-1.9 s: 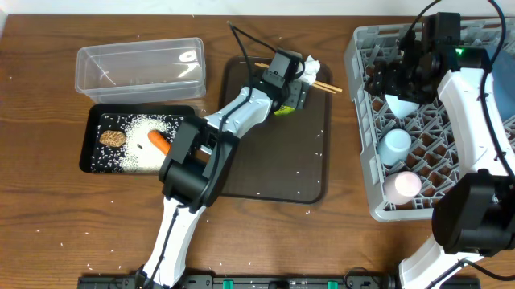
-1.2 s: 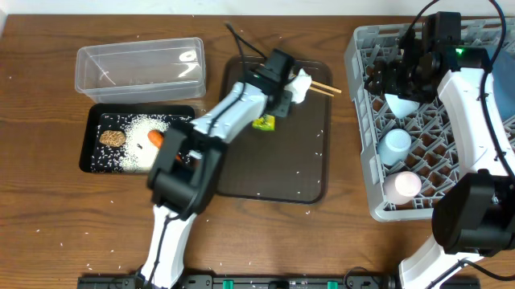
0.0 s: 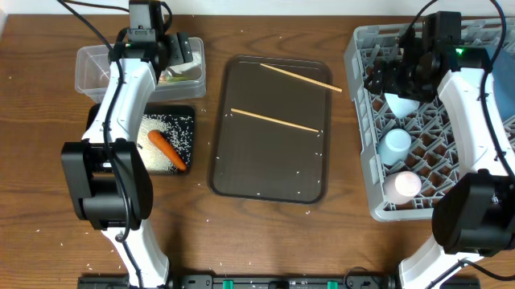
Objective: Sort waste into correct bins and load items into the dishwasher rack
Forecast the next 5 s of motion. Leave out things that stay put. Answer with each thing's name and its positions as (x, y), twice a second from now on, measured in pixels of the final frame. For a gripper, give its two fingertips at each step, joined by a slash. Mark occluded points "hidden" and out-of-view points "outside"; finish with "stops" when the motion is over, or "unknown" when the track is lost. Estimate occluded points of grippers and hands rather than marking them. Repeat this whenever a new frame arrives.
wooden chopstick: (274, 120) (274, 120) (274, 120) (274, 119) (275, 116) (280, 111) (292, 103) (294, 102) (294, 103) (298, 96) (300, 105)
robot's left gripper: (145, 55)/(182, 47) (147, 69)/(185, 61) stops
robot's right gripper: (367, 84)/(397, 89) (300, 86)/(329, 74) (282, 120)/(299, 105) (286, 132)/(296, 123) (288, 127)/(288, 127) (297, 103)/(297, 103) (407, 77)/(407, 77) (312, 81)/(333, 67) (298, 115)/(305, 110) (302, 113)/(302, 113) (365, 43)/(365, 43)

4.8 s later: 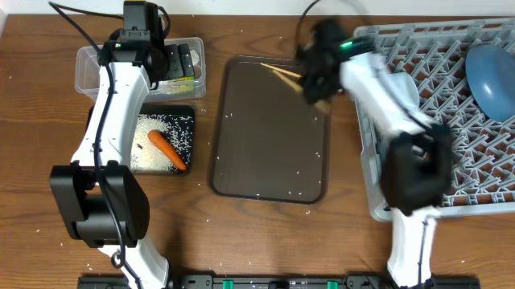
wooden chopstick: (301, 92) (299, 126) (266, 136) (245, 141) (239, 144) (225, 149) (232, 149) (239, 149) (268, 125) (286, 109) (286, 109)
robot's right gripper: (313, 87)/(313, 87) (438, 50)/(438, 50) (314, 84)/(331, 76) (235, 130)/(250, 120) (243, 127)/(243, 127) (225, 135)/(239, 124) (224, 135)/(233, 131) (234, 133)/(234, 133) (273, 78)/(273, 78) (345, 48)/(347, 48) (271, 99)/(288, 94)

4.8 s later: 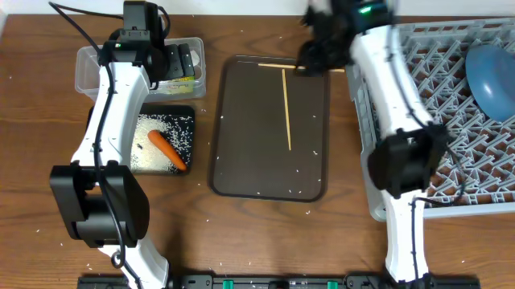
wooden chopstick: (286, 109) (286, 109) (291, 112) (295, 115) (333, 71) (422, 75) hidden hidden hidden hidden hidden
robot's right gripper: (293, 74)/(308, 71) (276, 114)/(291, 108) (290, 110)/(290, 110) (297, 114)/(297, 114) (326, 67)/(326, 67) (435, 70)/(435, 70) (445, 102)/(445, 102) (392, 65)/(412, 62) (301, 55)/(326, 46) (326, 63)/(348, 55) (319, 67)/(338, 59)

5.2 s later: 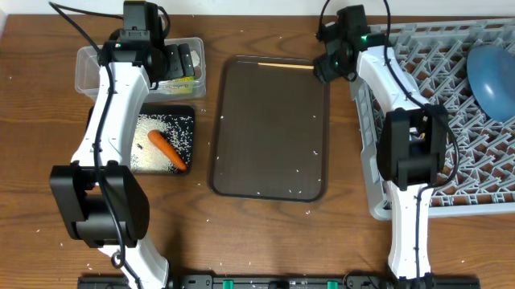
wooden chopstick: (301, 67) (306, 63) (311, 60) (317, 60) (321, 39) (330, 37) (390, 57) (433, 107) (427, 132) (428, 142) (428, 142)
dark brown serving tray: (270, 128) (270, 128) (272, 131) (282, 143) (289, 141) (289, 146) stops
robot's right gripper: (318, 72)/(337, 64) (323, 76)/(335, 71) (328, 79)/(330, 78) (326, 82)/(327, 82) (333, 59)/(333, 59) (331, 62)/(331, 62) (428, 81)/(428, 81) (441, 128)/(441, 128) (422, 125)/(446, 132) (454, 37)/(510, 32) (470, 45)/outside

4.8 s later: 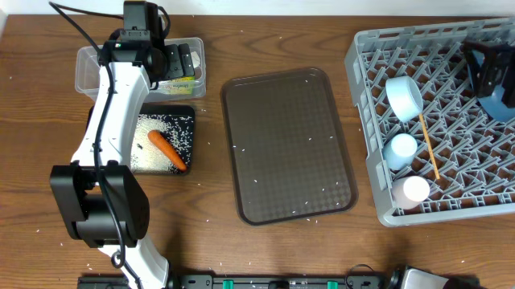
robot's left gripper: (147, 72)/(185, 64) (147, 72)/(185, 64) (147, 72)/(185, 64) (147, 72)/(185, 64) (147, 72)/(185, 64) (147, 72)/(185, 64) (147, 72)/(185, 64) (141, 75)/(180, 67) (145, 67)/(190, 70) (147, 150)/(190, 154) (150, 162)/(192, 166)
robot's right gripper: (470, 43)/outside (471, 47)/outside (472, 80)/outside (413, 119)/(474, 105) (365, 169)/(408, 152) (368, 170)/(413, 155) (365, 172)/(409, 157) stops

